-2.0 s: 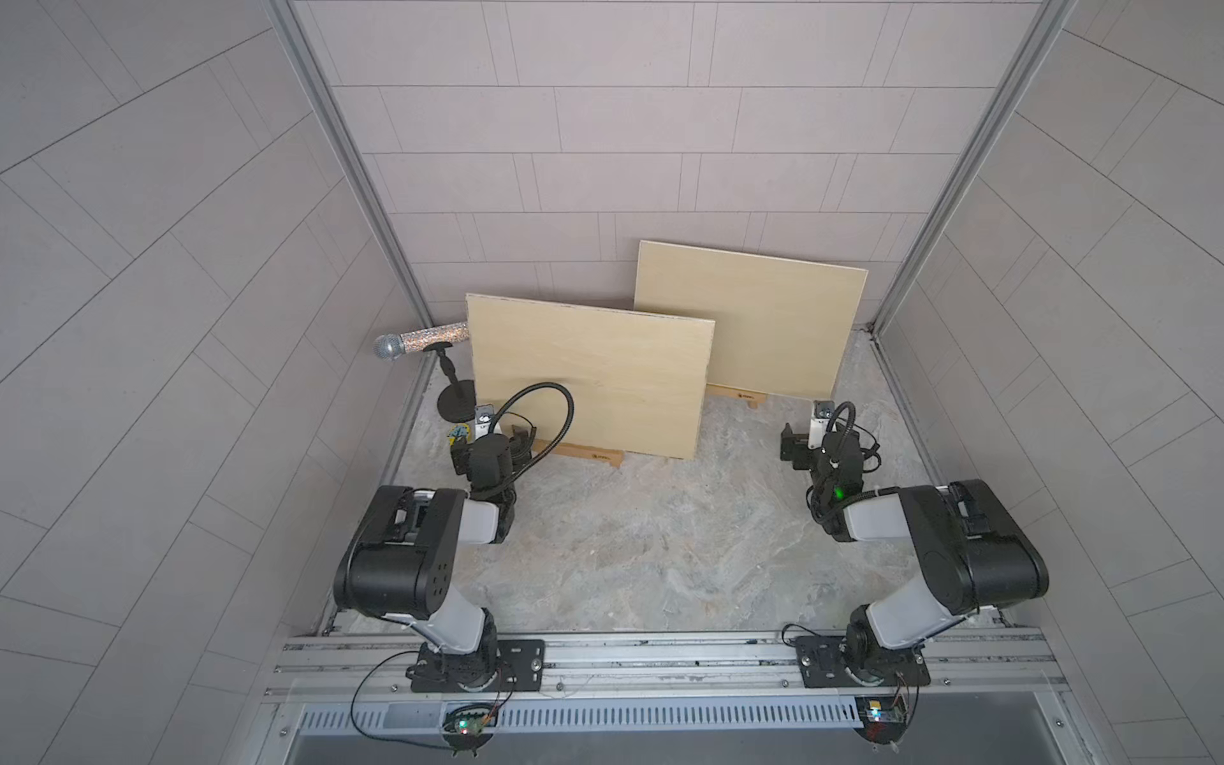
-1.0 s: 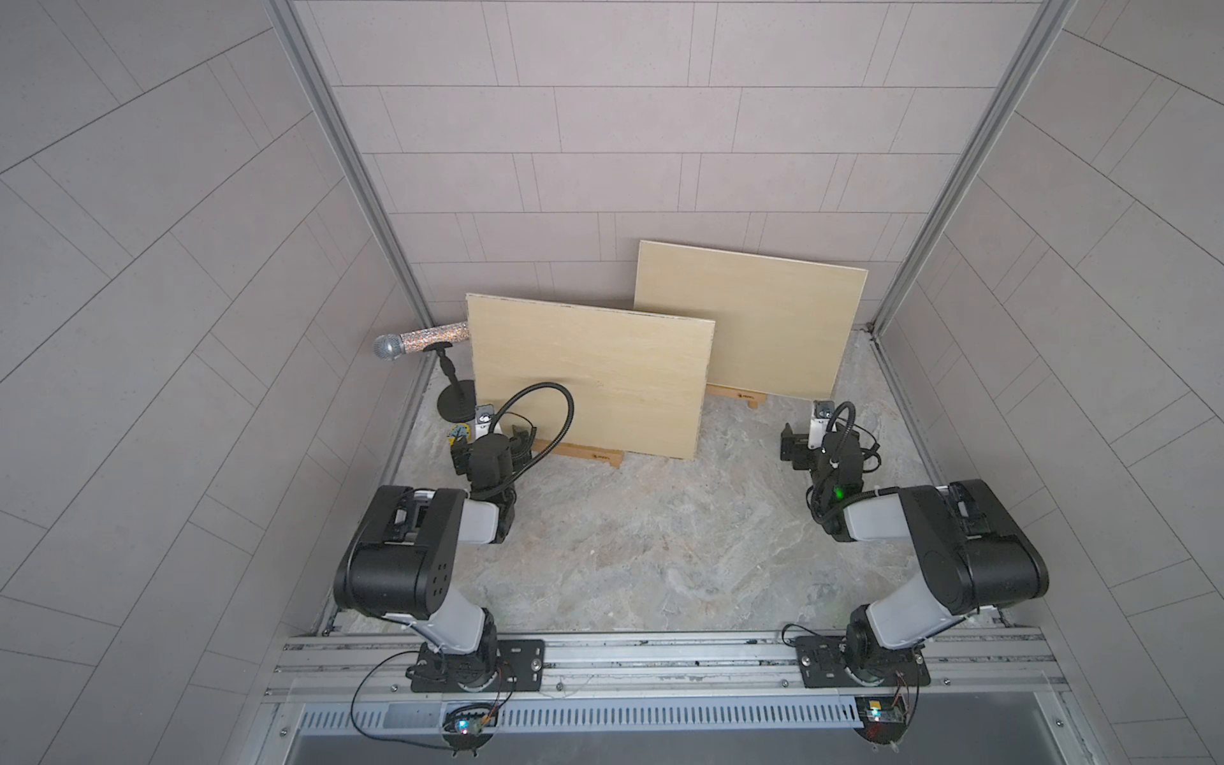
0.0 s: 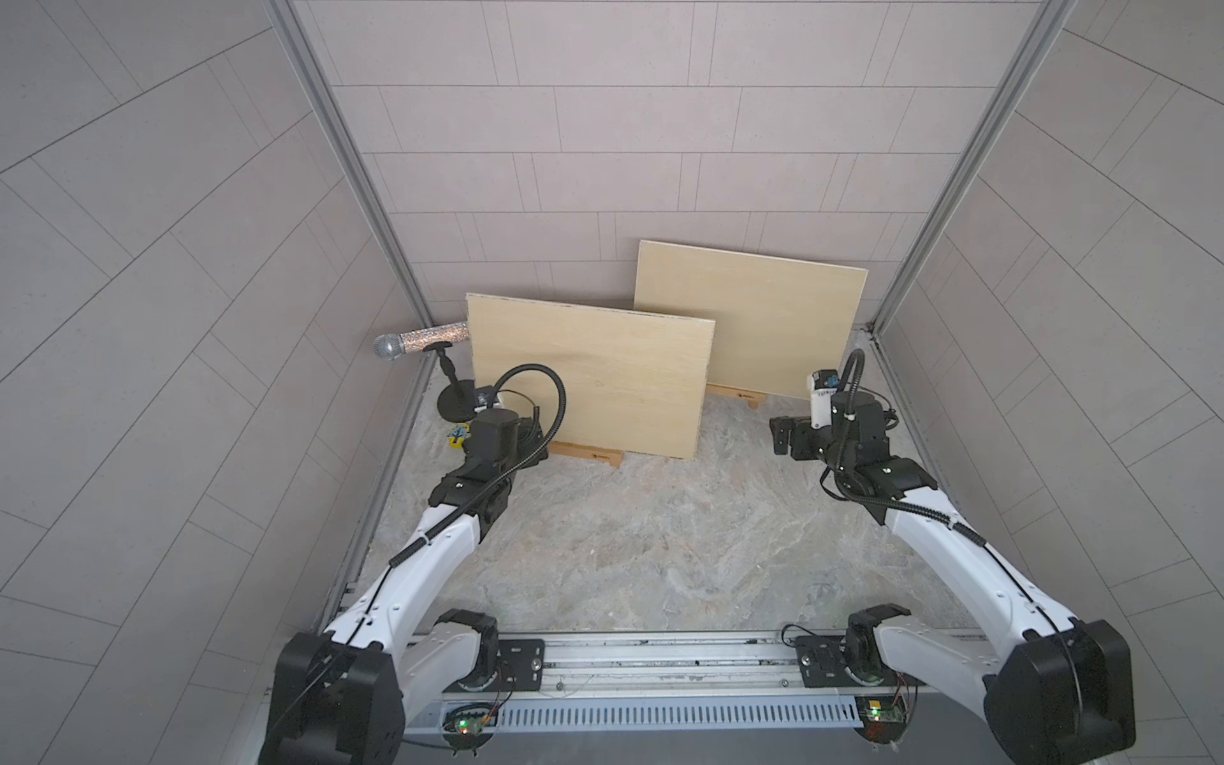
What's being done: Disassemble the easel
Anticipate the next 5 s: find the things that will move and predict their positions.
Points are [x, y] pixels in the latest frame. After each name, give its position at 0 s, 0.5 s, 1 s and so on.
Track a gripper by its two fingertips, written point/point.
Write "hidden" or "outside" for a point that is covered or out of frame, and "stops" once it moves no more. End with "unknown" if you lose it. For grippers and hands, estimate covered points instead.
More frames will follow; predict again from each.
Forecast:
light plywood board: [589, 379] [589, 379] [589, 379] [589, 379] [591, 378] [598, 377] [592, 380] [583, 386] [594, 387] [621, 389] [646, 390]
small wooden easel: [581, 402] [581, 402] [581, 402] [581, 402] [583, 401] [588, 400] [582, 403] [577, 409] [586, 410] [611, 411] [633, 411]
left gripper: [486, 423]/[543, 425] [545, 438]/[566, 461] [557, 439]/[570, 453] [560, 441]/[571, 453] [561, 439]/[570, 450] [562, 437]/[569, 446] [557, 443]/[567, 449] [555, 451]/[564, 458] [565, 451]/[574, 459] [584, 451]/[594, 459] [602, 449]/[612, 459]
right gripper: [773, 423]/[796, 448] [755, 451]/[769, 476] [749, 451]/[765, 475] [747, 449]/[763, 472] [746, 448]/[761, 470] [744, 447]/[761, 468] [742, 444]/[759, 467] [741, 443]/[759, 466] [741, 442]/[760, 465] [745, 440]/[763, 463] [750, 434]/[767, 458]

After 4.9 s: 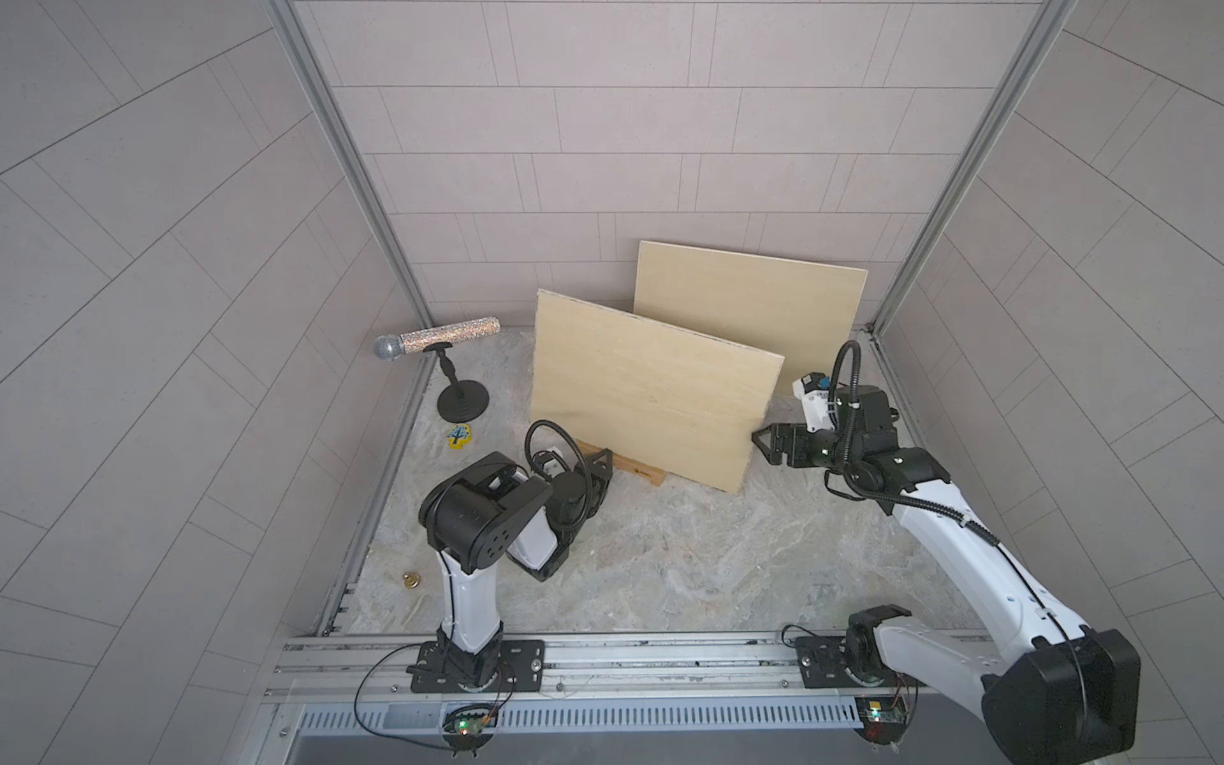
left gripper: [602, 449]/[612, 459] [600, 446]/[610, 457] [595, 435]/[604, 451] [575, 427]/[586, 448] [540, 428]/[551, 449] [529, 418]/[540, 441] [521, 381]/[530, 394] [518, 362]/[524, 372] [524, 361]/[530, 368] [534, 361]/[539, 367] [534, 364]/[540, 368]
right gripper: [752, 434]/[769, 459] [745, 432]/[762, 454] [736, 425]/[753, 447] [731, 409]/[748, 430] [727, 391]/[742, 411] [727, 379]/[738, 399] [732, 399]/[745, 417] [732, 426]/[748, 443] [720, 441]/[737, 457] [714, 444]/[730, 457] [711, 441]/[725, 455]

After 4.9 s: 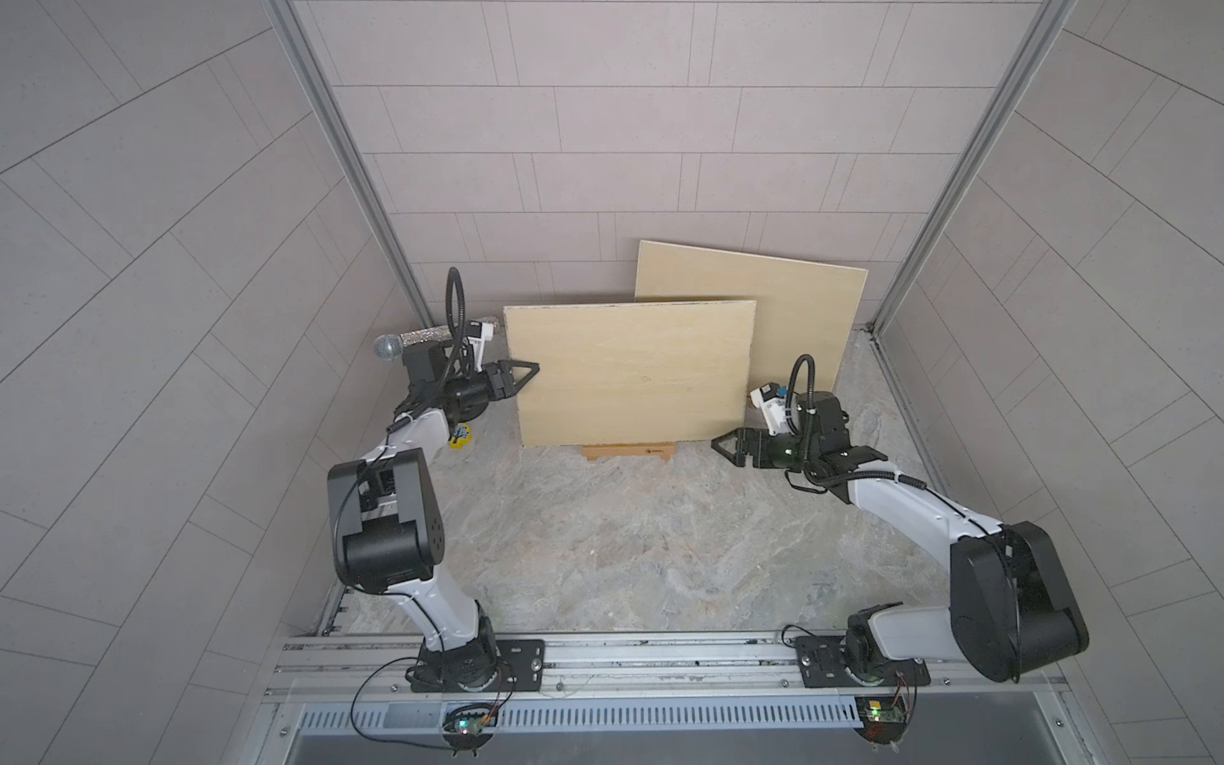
left gripper: [534, 363]/[539, 367] [537, 371]/[543, 375] [537, 367]/[543, 371] [537, 368]/[543, 372] [537, 374]/[543, 379] [537, 379]/[543, 385] [537, 381]/[543, 386] [537, 379]/[543, 384] [537, 379]/[545, 383] [547, 389]/[555, 394] [555, 398]/[562, 403]
right gripper: [712, 442]/[725, 455] [710, 438]/[723, 451] [710, 434]/[723, 447] [706, 426]/[717, 438] [699, 411]/[707, 420] [696, 393]/[703, 400] [695, 385]/[701, 391] stops

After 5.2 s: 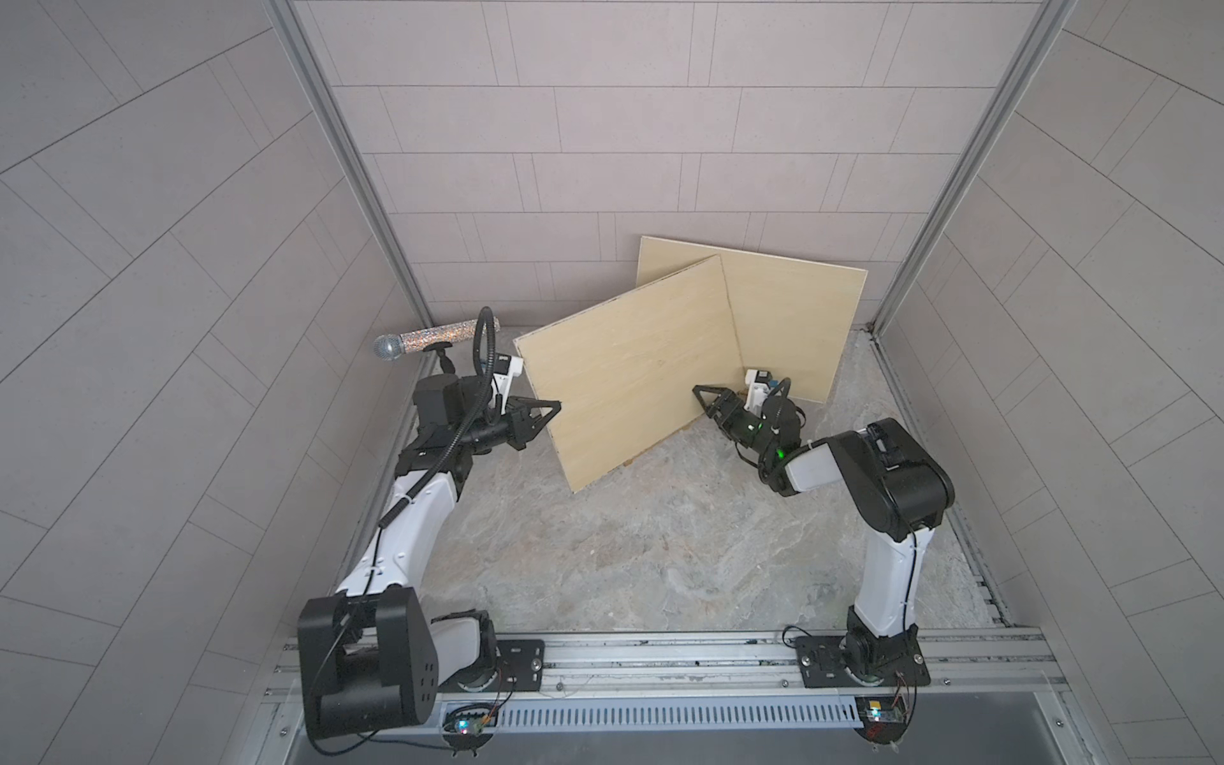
light plywood board: [641, 367] [656, 409] [660, 423] [683, 446] [705, 469] [716, 477] [736, 502] [765, 508] [790, 503] [813, 509] [821, 521]
left gripper: [557, 402]/[562, 405] [572, 438]/[578, 444] [576, 448]/[581, 453] [594, 461]/[600, 467] [610, 473]/[616, 478] [619, 476]/[624, 482] [635, 492]/[641, 498] [661, 499]/[667, 503] [684, 493]/[690, 497] [708, 494]/[712, 500] [713, 503]/[717, 507]
right gripper: [692, 386]/[698, 392] [710, 430]/[713, 436] [717, 446]/[721, 453] [737, 410]/[751, 426] [732, 372]/[742, 390] [717, 369]/[725, 391] [728, 391]/[737, 413] [748, 397]/[751, 420] [747, 420]/[739, 439] [767, 438]/[757, 455] [767, 438]/[757, 455]

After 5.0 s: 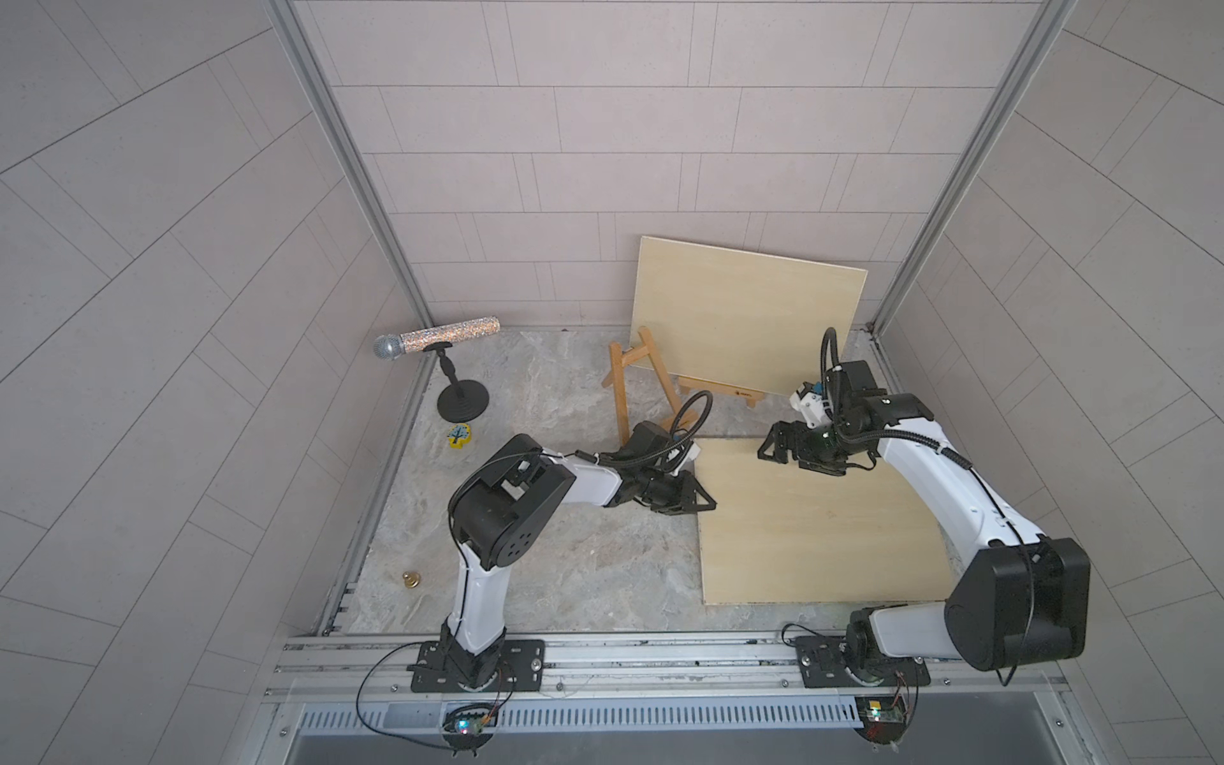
small wooden easel: [645, 396] [645, 396] [645, 396] [645, 396] [645, 396] [644, 396] [637, 401] [627, 401] [624, 412] [620, 434] [620, 448]
left gripper: [713, 503]/[717, 507] [713, 511]/[717, 514] [710, 503]/[716, 510] [678, 490]/[685, 507] [631, 461]/[641, 485] [595, 449]/[606, 472] [580, 445]/[593, 466] [570, 439]/[584, 458] [541, 405]/[561, 421] [553, 396]/[568, 411] [573, 409]/[583, 427]
right gripper: [767, 438]/[757, 455] [767, 436]/[757, 455] [767, 435]/[757, 452] [740, 429]/[739, 448] [686, 420]/[702, 437] [654, 403]/[673, 420] [649, 397]/[672, 416] [643, 399]/[665, 418] [643, 407]/[665, 428] [638, 427]/[663, 448] [636, 439]/[663, 462]

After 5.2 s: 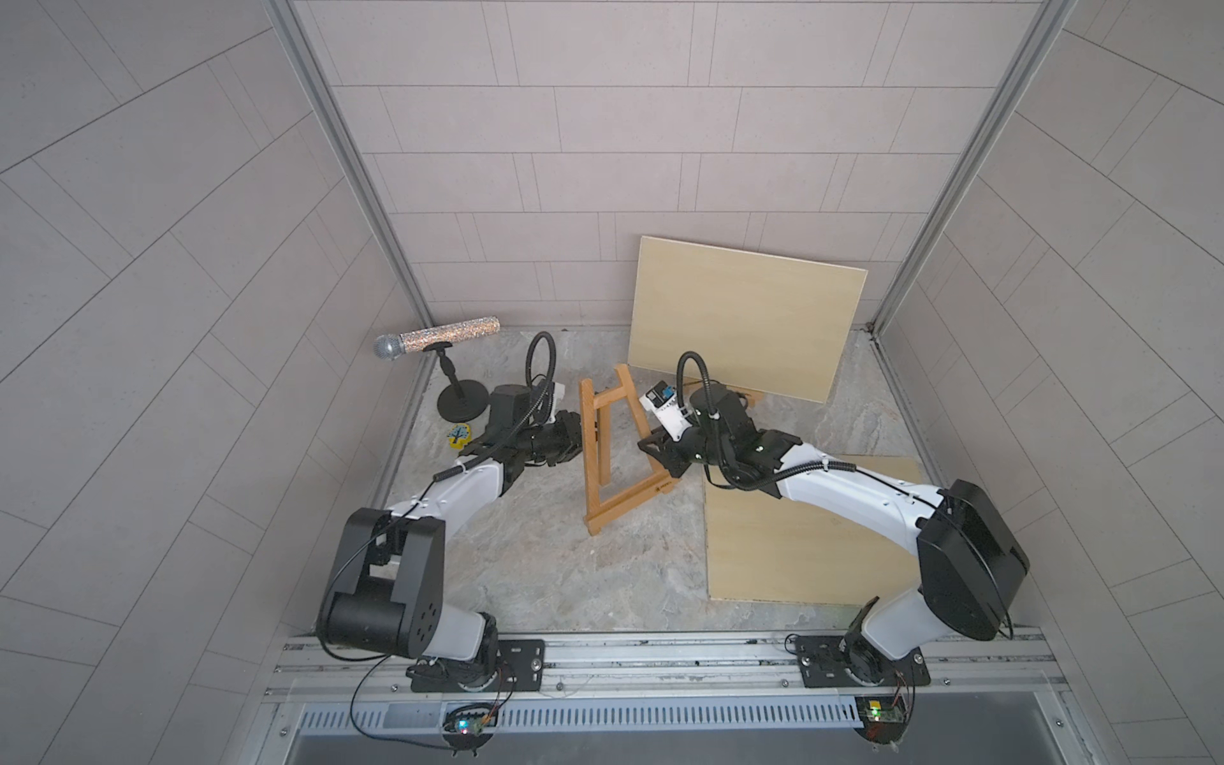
small wooden easel: [622, 451] [626, 478] [631, 493] [632, 499] [633, 508] [633, 514] [633, 516] [625, 515] [578, 518] [512, 527] [501, 526]
left gripper: [579, 417]/[587, 438] [605, 453]/[611, 467] [594, 469]/[604, 483] [560, 467]/[572, 485] [575, 467]/[571, 489] [618, 466]/[591, 488] [658, 479]/[617, 498] [669, 498]/[625, 508] [627, 504]/[585, 513] [562, 509]/[520, 520] [549, 509]/[507, 518]
right gripper: [637, 442]/[664, 465] [642, 470]/[667, 492] [647, 482]/[668, 505] [648, 484]/[662, 507] [658, 483]/[670, 504] [675, 476]/[688, 493] [703, 475]/[717, 490] [718, 479]/[734, 493] [715, 477]/[730, 490] stops

